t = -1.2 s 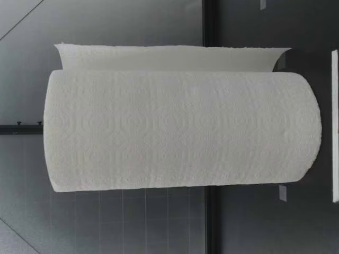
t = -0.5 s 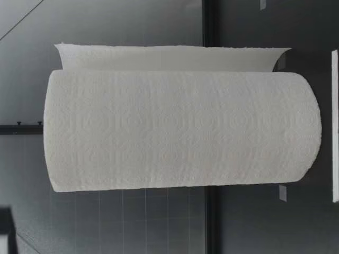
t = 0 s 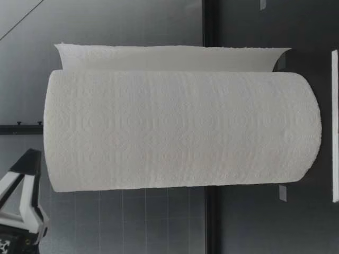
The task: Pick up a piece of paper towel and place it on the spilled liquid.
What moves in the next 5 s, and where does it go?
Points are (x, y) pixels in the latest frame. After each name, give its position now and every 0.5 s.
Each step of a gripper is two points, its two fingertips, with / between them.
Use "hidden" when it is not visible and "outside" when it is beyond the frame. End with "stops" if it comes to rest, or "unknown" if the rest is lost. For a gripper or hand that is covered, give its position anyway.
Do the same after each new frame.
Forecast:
white paper towel sheet: (171, 68) (171, 68) (171, 68) (171, 68) (171, 65) (171, 61) (180, 51) (227, 25) (236, 10) (230, 7) (225, 10)
left gripper: (35, 150)/(39, 153) (49, 149)/(52, 152) (49, 148)/(52, 151) (50, 149)/(52, 152) (50, 150)/(53, 153) (50, 151)/(53, 154) (51, 152)/(54, 155) (51, 151)/(55, 155) (49, 147)/(53, 151) (24, 156)/(26, 161) (0, 165)/(0, 173)
right gripper: outside outside (113, 36)/(109, 21) (131, 62)/(127, 44) (140, 63)/(138, 50) (152, 56)/(150, 50) (175, 42)/(174, 39) outside outside outside outside

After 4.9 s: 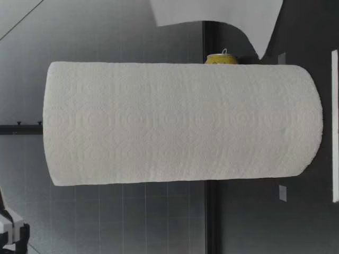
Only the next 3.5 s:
white paper towel sheet: (225, 5) (225, 31) (217, 31) (237, 25) stops
right gripper: outside (231, 7)/(229, 4) (220, 13)/(218, 11) (220, 11)/(216, 2) (200, 1)/(192, 0) outside outside outside

